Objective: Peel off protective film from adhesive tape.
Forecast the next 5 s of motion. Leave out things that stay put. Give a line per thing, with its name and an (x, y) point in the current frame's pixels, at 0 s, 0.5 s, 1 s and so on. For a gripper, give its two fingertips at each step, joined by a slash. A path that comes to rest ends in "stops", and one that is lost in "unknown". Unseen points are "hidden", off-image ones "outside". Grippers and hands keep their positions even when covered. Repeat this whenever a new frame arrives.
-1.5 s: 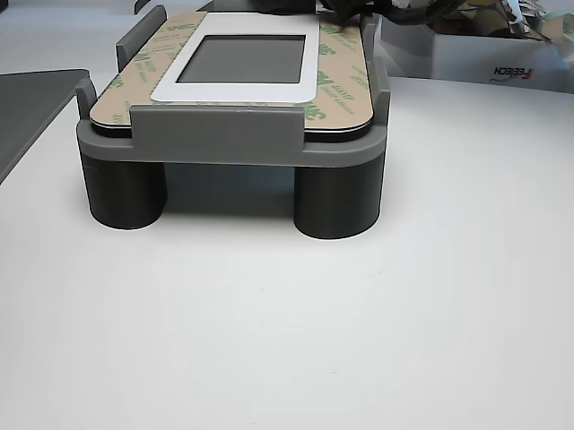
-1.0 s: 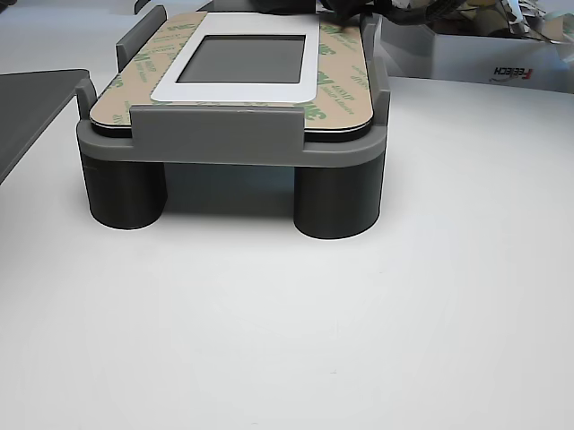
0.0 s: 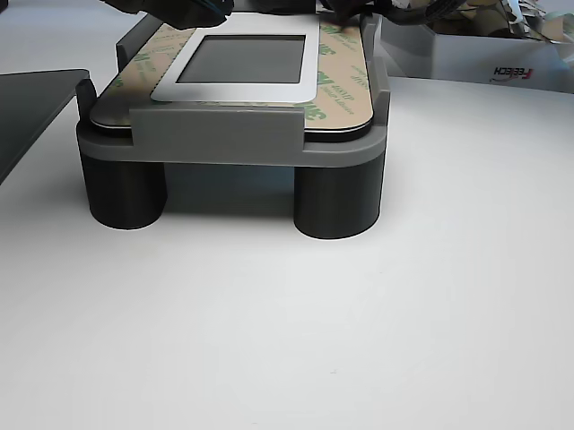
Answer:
left gripper: (218, 23)/(230, 13) (217, 19)/(231, 11) (216, 14)/(232, 9) (215, 10)/(233, 6) (218, 12)/(235, 9) (220, 15)/(238, 12) (221, 18)/(238, 14) (221, 21)/(236, 16) stops

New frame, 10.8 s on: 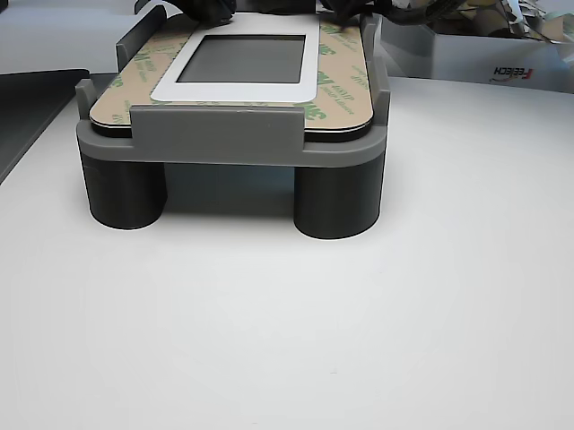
left gripper: (217, 23)/(231, 19) (213, 22)/(228, 17) (210, 20)/(225, 16) (207, 20)/(222, 15) (206, 20)/(220, 15) (205, 20)/(219, 16) (205, 24)/(219, 18) (207, 27)/(221, 20) (209, 28)/(224, 21) outside outside

